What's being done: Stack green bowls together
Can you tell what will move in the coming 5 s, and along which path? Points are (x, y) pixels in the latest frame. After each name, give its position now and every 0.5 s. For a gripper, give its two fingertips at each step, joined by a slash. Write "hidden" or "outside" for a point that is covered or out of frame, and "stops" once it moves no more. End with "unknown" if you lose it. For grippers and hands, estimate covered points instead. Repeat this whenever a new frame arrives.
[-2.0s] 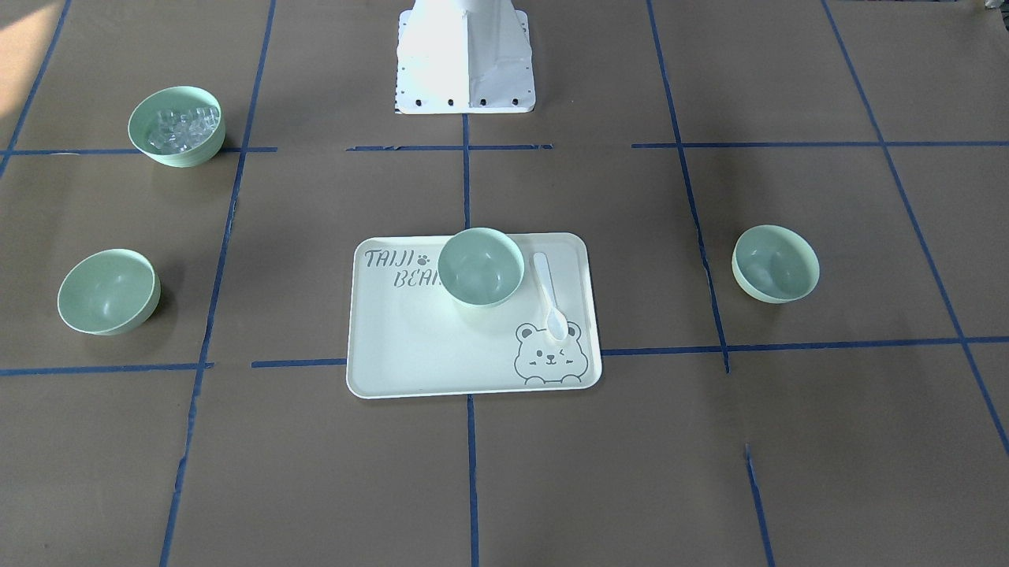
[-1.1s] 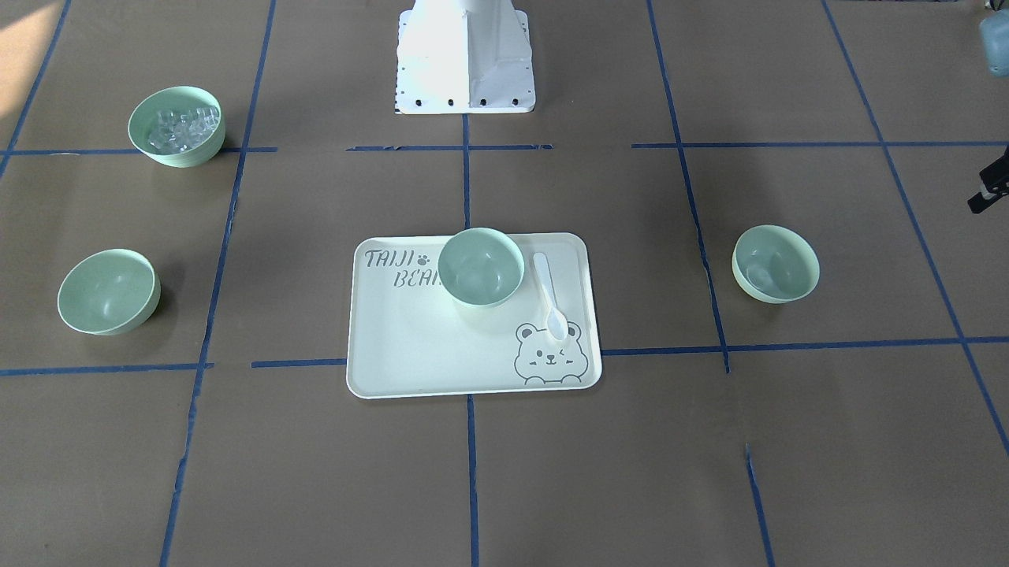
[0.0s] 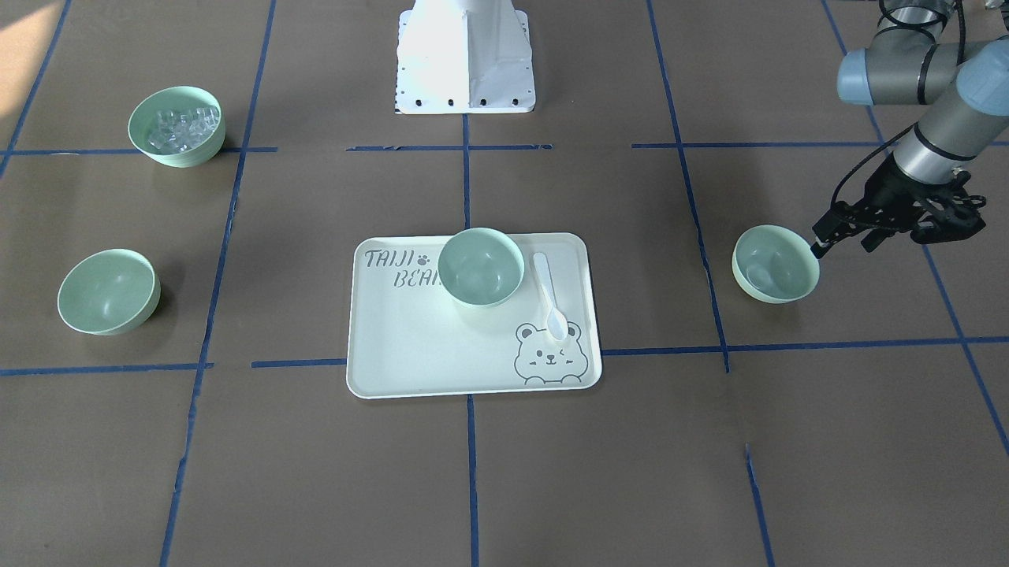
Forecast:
green bowl: (776, 263) (776, 263) (776, 263) (773, 259) (764, 243) (752, 237) (706, 248) (634, 253) (559, 250) (484, 248) (470, 253)
green bowl: (109, 291) (109, 291) (109, 291) (109, 291) (109, 291) (109, 291) (109, 291) (100, 290) (81, 285) (62, 281) (58, 280)
robot's left gripper: (864, 249)/(817, 254) (836, 256)/(793, 261) (826, 259)/(793, 263) (810, 262)/(798, 263) (790, 249)/(788, 249) (786, 237)/(784, 237) (754, 249)/(752, 249) (641, 243)/(639, 244) (545, 241)/(543, 241) (497, 238)/(495, 238) (513, 244)/(511, 245)
robot's right gripper: outside outside (27, 241)/outside (62, 254)/outside (62, 279)/(0, 283) (68, 287)/(8, 292) (87, 286)/(30, 293) (86, 293)/(66, 296) (60, 289)/(58, 290) (30, 285)/(27, 286) (26, 290)/(23, 290)

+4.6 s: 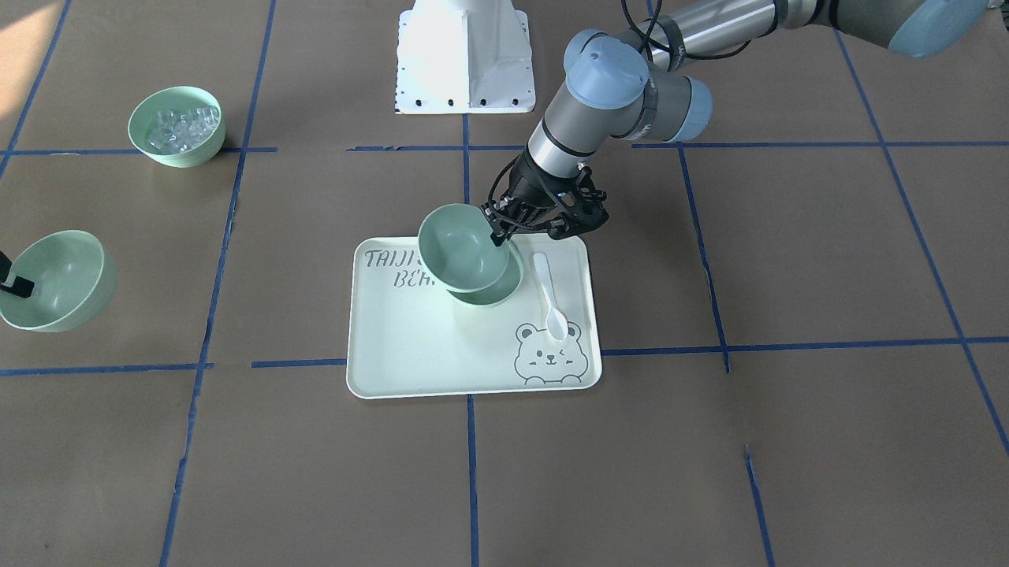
green bowl: (464, 247) (472, 256) (479, 263) stops
green bowl: (57, 280) (58, 280) (71, 277) (194, 260) (317, 243) (430, 228) (446, 238) (462, 248) (476, 257) stops
robot's left gripper: (498, 240)/(496, 241) (519, 245)/(517, 245) (526, 235)/(499, 242) (561, 233)/(513, 244) (673, 249)/(617, 256) (819, 267)/(757, 273) (890, 265)/(825, 268) (950, 261)/(881, 263) (970, 259)/(900, 261) (982, 254)/(912, 255) outside/(956, 233)
robot's right gripper: (27, 288)/(24, 288) (26, 290)/(24, 290) (30, 286)/(27, 286) (84, 284)/(81, 285) (278, 258)/(274, 258) (395, 233)/(392, 233) (425, 242)/(422, 243) (438, 245)/(435, 245) (456, 248)/(423, 249) (389, 248)/(327, 251) (232, 235)/(160, 244)

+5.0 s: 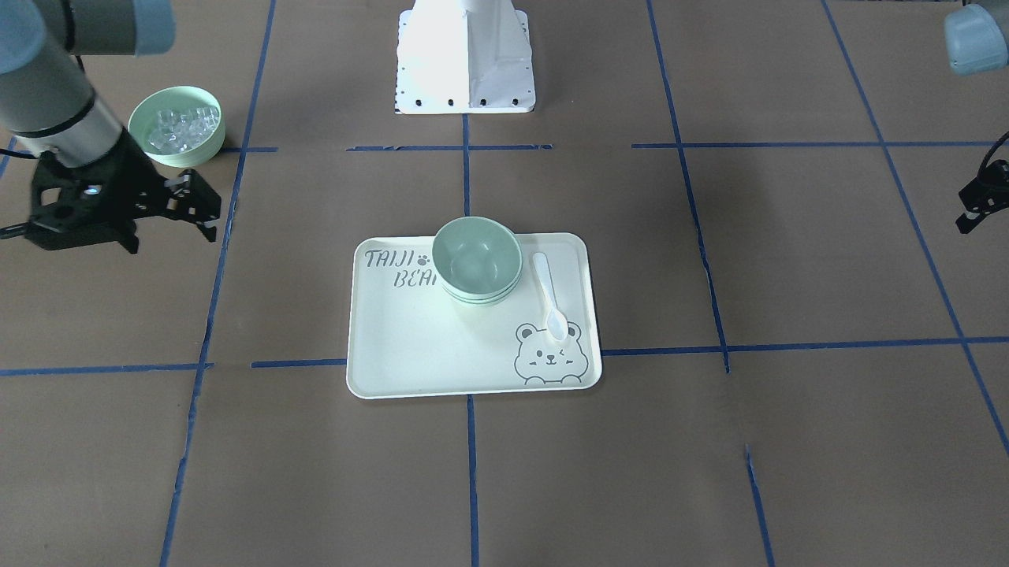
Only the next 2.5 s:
robot's left gripper: outside/(961, 230) outside outside outside outside outside
robot's right gripper: (213, 235)/(141, 245) outside outside outside outside outside

